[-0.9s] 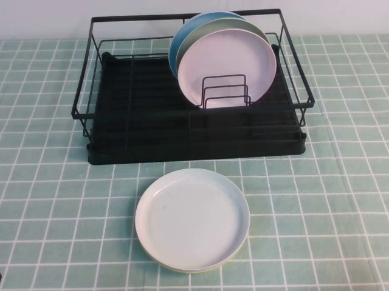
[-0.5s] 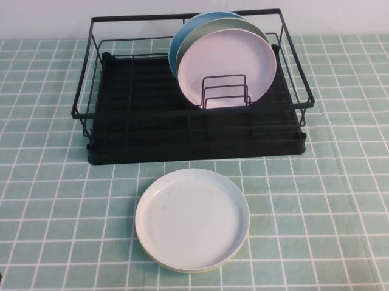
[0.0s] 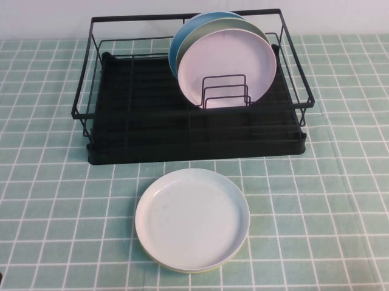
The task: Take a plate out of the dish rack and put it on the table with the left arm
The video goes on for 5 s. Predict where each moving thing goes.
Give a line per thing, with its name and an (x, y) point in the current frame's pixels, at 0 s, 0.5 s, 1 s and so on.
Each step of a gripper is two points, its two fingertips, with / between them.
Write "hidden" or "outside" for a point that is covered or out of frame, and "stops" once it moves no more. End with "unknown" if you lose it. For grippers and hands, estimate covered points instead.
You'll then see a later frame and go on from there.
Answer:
pink plate: (227, 70) (227, 70) (227, 70) (227, 70) (227, 70) (227, 70) (227, 70) (227, 70) (227, 70) (228, 70) (233, 48)
robot's left gripper: outside outside (12, 216)/(12, 216) (89, 89)/(89, 89) (147, 26)/(161, 48) (205, 11)/(219, 36) (210, 32)/(224, 52) (207, 25)/(221, 45) (206, 34)/(219, 54) (205, 39)/(213, 49) (206, 21)/(206, 22)

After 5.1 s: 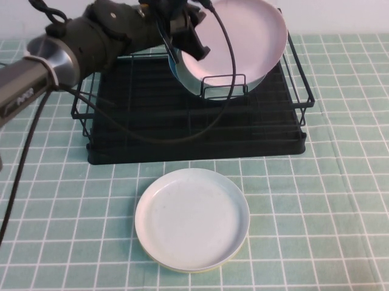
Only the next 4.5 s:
pink plate: (234, 42) (233, 0) (222, 50) (213, 187) (194, 205) (194, 218) stops
robot's left gripper: (205, 11)/(206, 13) outside (174, 3)/(175, 5) (166, 160)/(167, 160) (152, 187)/(153, 188) (143, 195)/(158, 198) (122, 157)/(126, 159) (88, 206)/(88, 206) (67, 255)/(67, 255) (10, 236)/(11, 236)

